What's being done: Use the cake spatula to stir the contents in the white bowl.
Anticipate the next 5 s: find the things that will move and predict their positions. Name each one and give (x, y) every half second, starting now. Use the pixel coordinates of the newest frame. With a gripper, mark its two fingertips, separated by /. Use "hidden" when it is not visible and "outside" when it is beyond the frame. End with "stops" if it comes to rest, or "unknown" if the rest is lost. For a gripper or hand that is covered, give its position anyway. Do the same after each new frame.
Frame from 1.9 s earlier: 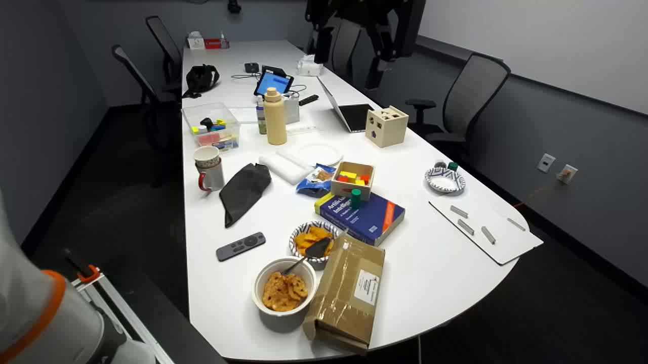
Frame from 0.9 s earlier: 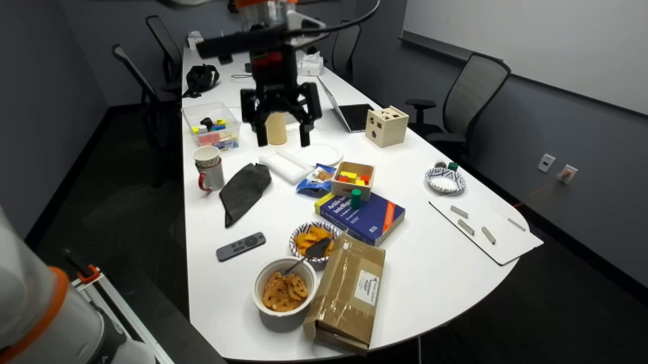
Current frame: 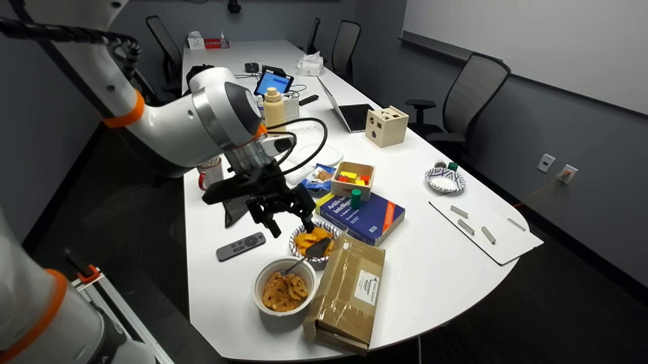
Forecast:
metal cake spatula: (309, 254) (309, 254) (309, 254) (309, 254) (309, 254) (311, 254) (313, 255) (317, 250) (307, 243) (290, 233) (268, 233)
gripper: (310, 229)/(280, 234) (303, 260)/(275, 262) (303, 269)/(276, 270) (307, 268)/(282, 268) (311, 272)/(287, 273) (313, 277)/(293, 277) (306, 281)/(300, 281) (304, 278)/(303, 278) (296, 275)/(295, 275) (279, 252)/(278, 252) (235, 237)/(233, 237)

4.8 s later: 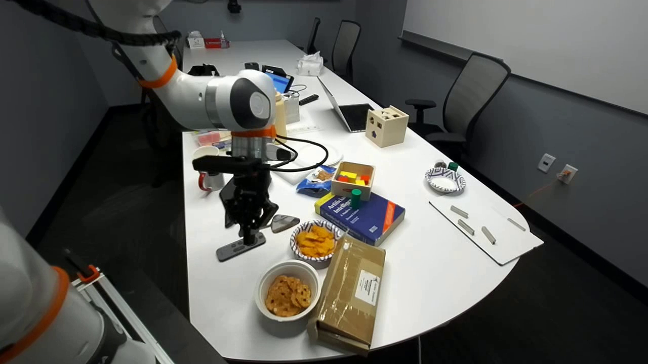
metal cake spatula: (275, 225) (256, 244) (237, 263) (248, 275) (259, 286) (260, 277) (258, 268) (261, 270) (271, 283) (262, 283) (265, 271)
gripper: (250, 244)/(249, 244) (217, 235)/(216, 235) (198, 273)/(197, 272) (209, 299)/(209, 298) (226, 300)/(225, 299) (227, 289)/(226, 288) (224, 272)/(223, 271) (223, 282)/(222, 281) (240, 296)/(239, 295) (229, 296)/(228, 295) (226, 270)/(226, 269)

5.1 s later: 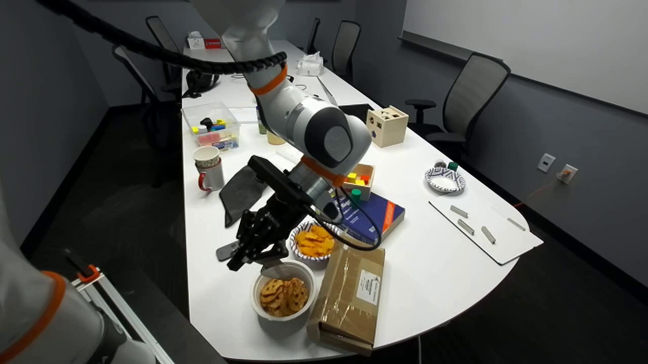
metal cake spatula: (267, 268) (259, 280) (255, 280) (262, 270) (272, 261) (270, 270) (272, 278) (273, 286) (272, 287) (268, 284) (264, 281)
white bowl of pretzel crisps: (283, 291) (283, 291) (285, 285) (288, 279) (290, 278) (290, 279) (293, 284) (296, 288) stops
gripper: (232, 270)/(231, 269) (225, 281)/(225, 280) (216, 287)/(215, 286) (233, 278)/(232, 277) (247, 276)/(246, 275) (236, 285)/(235, 284) (225, 301)/(225, 300) (239, 307)/(238, 306) (231, 289)/(230, 288) (219, 273)/(218, 272) (220, 283)/(220, 282)

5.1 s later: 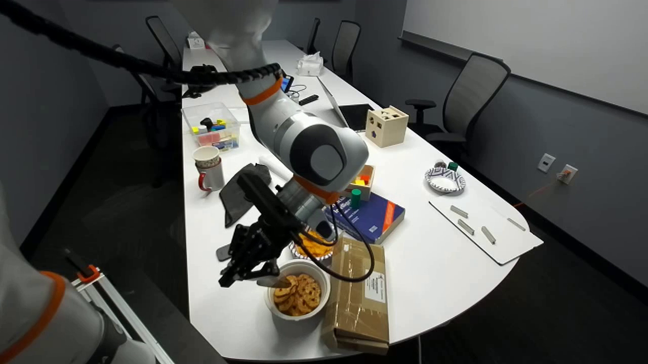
metal cake spatula: (263, 280) (263, 280) (262, 279) (255, 268) (254, 276) (260, 274) (267, 290) (276, 295) (280, 285) stops
gripper: (223, 286)/(223, 285) (234, 309)/(234, 308) (227, 297)/(226, 296) (210, 278)/(209, 277) (208, 287)/(207, 286) (214, 284)/(213, 283) (223, 304)/(223, 303) (228, 312)/(228, 311) (245, 302)/(245, 301) (232, 292)/(231, 291) (229, 296)/(228, 295)

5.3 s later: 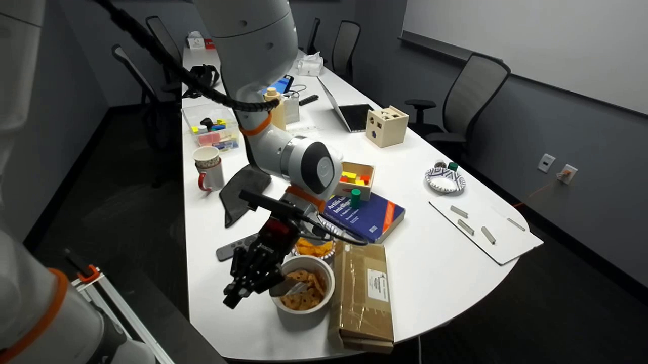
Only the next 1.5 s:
metal cake spatula: (275, 287) (278, 292) (281, 297) (283, 301)
gripper: (230, 307)/(229, 306) (239, 313)/(238, 312) (249, 313)/(241, 309) (260, 313)/(236, 302)

